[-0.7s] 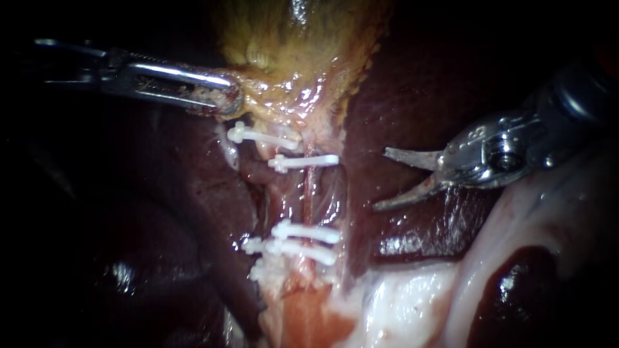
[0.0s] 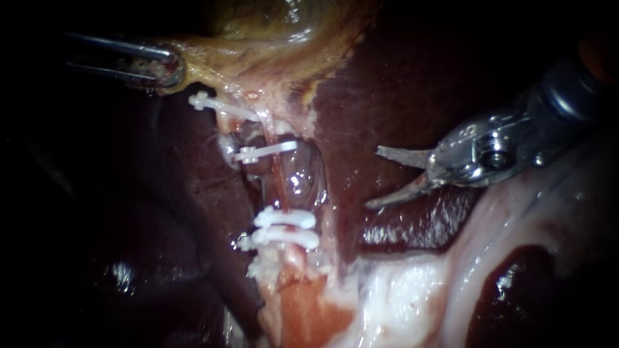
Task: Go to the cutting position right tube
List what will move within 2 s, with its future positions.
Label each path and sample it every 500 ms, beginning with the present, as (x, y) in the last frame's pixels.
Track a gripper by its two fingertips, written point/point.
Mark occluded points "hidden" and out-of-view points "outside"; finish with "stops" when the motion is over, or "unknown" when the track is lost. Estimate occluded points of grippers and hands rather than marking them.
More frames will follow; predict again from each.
thin red tube with white clips: (281, 189) (282, 190) (282, 190) (278, 191) (263, 195)
right gripper: (376, 150)/(367, 204) (330, 146)/(318, 200) (282, 158)/(269, 205) (245, 169)/(231, 210) (218, 176)/(206, 219)

